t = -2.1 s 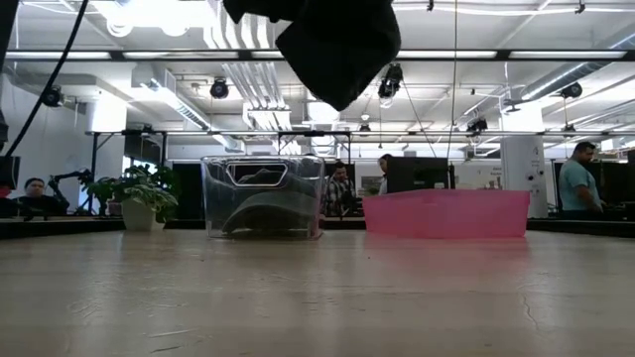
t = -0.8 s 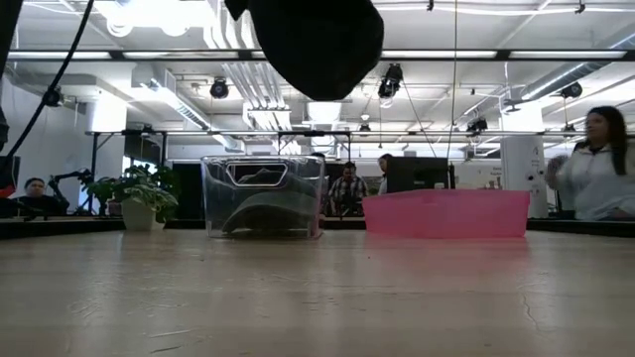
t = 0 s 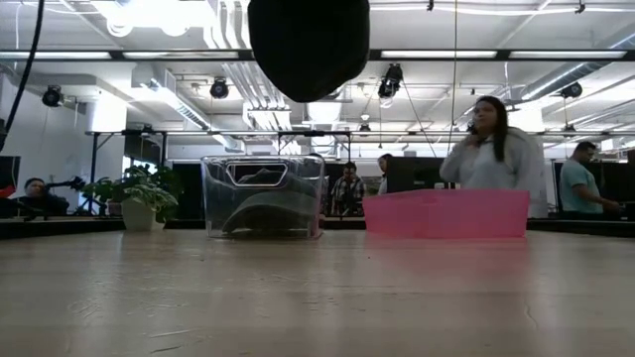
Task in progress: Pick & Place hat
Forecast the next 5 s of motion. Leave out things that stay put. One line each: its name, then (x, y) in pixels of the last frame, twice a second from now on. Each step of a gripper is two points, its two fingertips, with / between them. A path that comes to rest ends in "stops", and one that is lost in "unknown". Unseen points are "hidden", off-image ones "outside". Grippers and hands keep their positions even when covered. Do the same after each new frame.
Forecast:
dark blue cap: (309, 35) (312, 30) (357, 31) (386, 71) (406, 135) (425, 200) (392, 200) (395, 196) (406, 199) stops
pink plastic bin: (446, 213) (446, 213) (446, 213) (446, 213) (446, 213) (446, 213) (405, 213) (411, 213) (420, 213) stops
robot's left gripper: outside outside outside outside outside (292, 19)/(298, 9) (301, 34)/(308, 25) (323, 71)/(331, 62) (364, 92)/(374, 82) (369, 111)/(379, 101) (372, 114)/(382, 105)
robot's right gripper: outside outside outside (408, 30)/(408, 30) (450, 109)/(450, 109) (449, 178)/(449, 179) (409, 187)/(409, 188) (407, 203)/(418, 207) (443, 181)/(447, 183) (477, 146)/(481, 142) (457, 175)/(470, 179)

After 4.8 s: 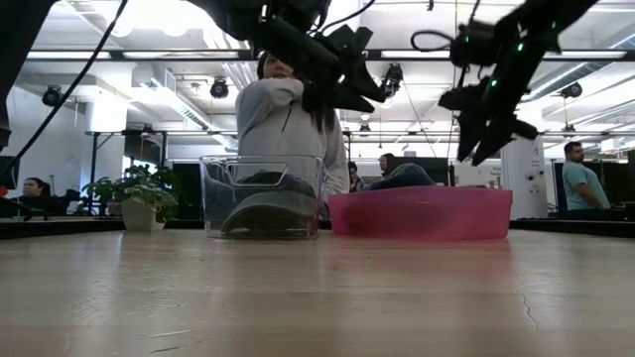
robot's left gripper: (373, 107)/(384, 98) (362, 141)/(373, 133) (353, 163)/(365, 155) (348, 181)/(359, 171) (348, 181)/(359, 172) (370, 146)/(381, 135) (315, 139)/(324, 132) (237, 118)/(243, 105) (40, 128)/(17, 100) outside outside
robot's right gripper: (460, 163)/(473, 167) (439, 188)/(451, 191) (416, 190)/(426, 194) (401, 190)/(409, 193) (408, 213)/(415, 214) (412, 183)/(415, 183) (416, 155)/(416, 157) (414, 150)/(414, 154) (383, 130)/(385, 136) (370, 120)/(380, 136) outside/(239, 49)

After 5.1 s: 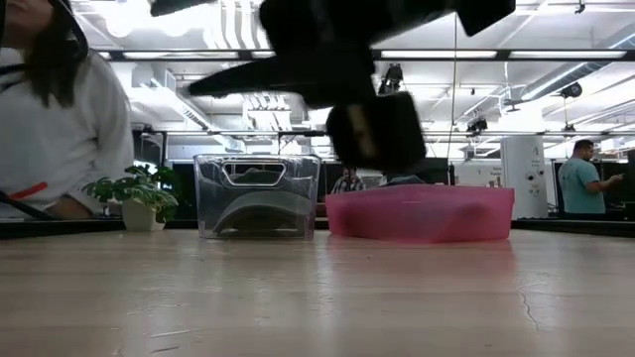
dark denim cap: hidden hidden (13, 235) (35, 214) (54, 192) (88, 155) (123, 108) (150, 58) (167, 25) (160, 32) (163, 25)
robot's left gripper: outside outside outside outside outside outside outside outside (210, 56)/(220, 20) (224, 19)/outside (224, 19)/outside
robot's right gripper: (156, 17)/(190, 84) outside outside/(3, 215) outside/(48, 216) (54, 188)/(113, 242) outside (238, 4)/(239, 5) outside outside outside outside

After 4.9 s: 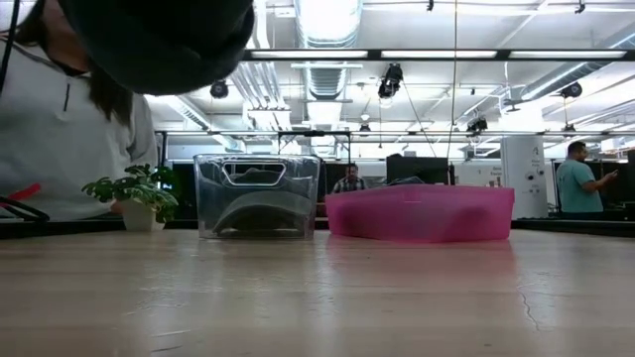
dark denim cap: (157, 25) (177, 23) (193, 18) (211, 18) (213, 10) (214, 5) (184, 28) (172, 27) (161, 26) (153, 21) (151, 16)
robot's left gripper: (229, 26)/outside (169, 13)/outside (133, 70)/(141, 58) (161, 35)/(169, 20) (161, 70)/(169, 57) (226, 9)/outside (237, 63)/(247, 38) (233, 58)/(241, 32) (191, 32)/(196, 5) (166, 73)/(171, 59) (220, 61)/(227, 38)

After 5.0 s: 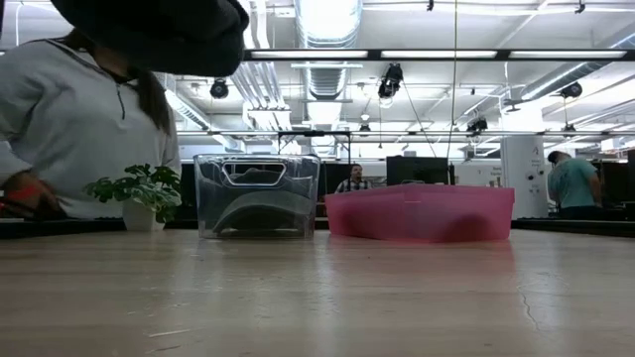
dark denim cap: (151, 16) (162, 17) (163, 21) (200, 24) (274, 27) (319, 48) (327, 82) (359, 120) (391, 158) (417, 188) (418, 188)
robot's left gripper: (220, 61)/(227, 38) (211, 37)/(217, 15) (189, 46)/(192, 30) (196, 16)/outside outside outside outside outside (211, 7)/outside (259, 6)/outside (264, 11)/outside
robot's right gripper: outside outside outside outside outside (311, 7)/(312, 7) (338, 37)/(338, 37) (407, 81)/(408, 82) (418, 140)/(418, 141) (425, 178)/(427, 181) (424, 166)/(446, 191)

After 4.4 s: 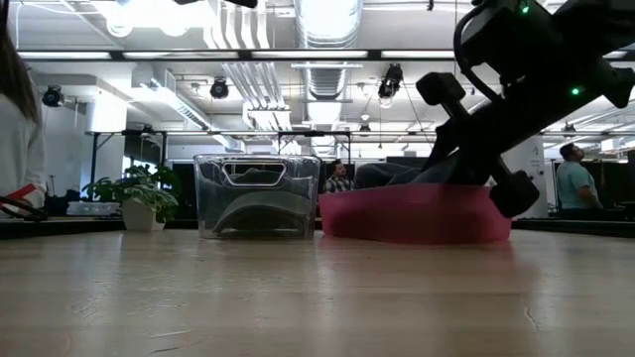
dark blue cap: (408, 211) (410, 211) (411, 211) (412, 211) (408, 211) (409, 211) (415, 212) (429, 213) (426, 213) (417, 213) (416, 213)
dark denim cap: (417, 188) (418, 188) (420, 187) (417, 186) (402, 185) (401, 184) (401, 178) (411, 169) (411, 166) (403, 162) (400, 168)
pink plastic bin: (417, 213) (418, 213) (420, 213) (421, 213) (416, 213) (417, 213) (422, 213) (437, 213) (435, 213) (424, 213) (423, 213)
clear plastic bin: (256, 197) (256, 197) (256, 197) (253, 197) (242, 197) stops
gray-green cap: (261, 205) (261, 205) (261, 205) (258, 205) (248, 205) stops
robot's left gripper: (254, 3)/outside (264, 11)/outside (267, 17)/(273, 2) (269, 30)/(277, 18) (271, 36)/(280, 25) (271, 34)/(279, 24) (305, 57)/(310, 45) (352, 147)/(361, 140) (380, 172)/(388, 165) (399, 146)/(400, 127) (362, 163)/(367, 149)
robot's right gripper: (425, 177)/(425, 178) (420, 169)/(438, 191) (467, 158)/(490, 175) (477, 177)/(492, 182) (493, 191)/(498, 187) (469, 150)/(472, 146) (505, 209)/(504, 201) (517, 219)/(516, 211) (513, 221)/(511, 213) (488, 217)/(486, 209) (483, 193)/(481, 186)

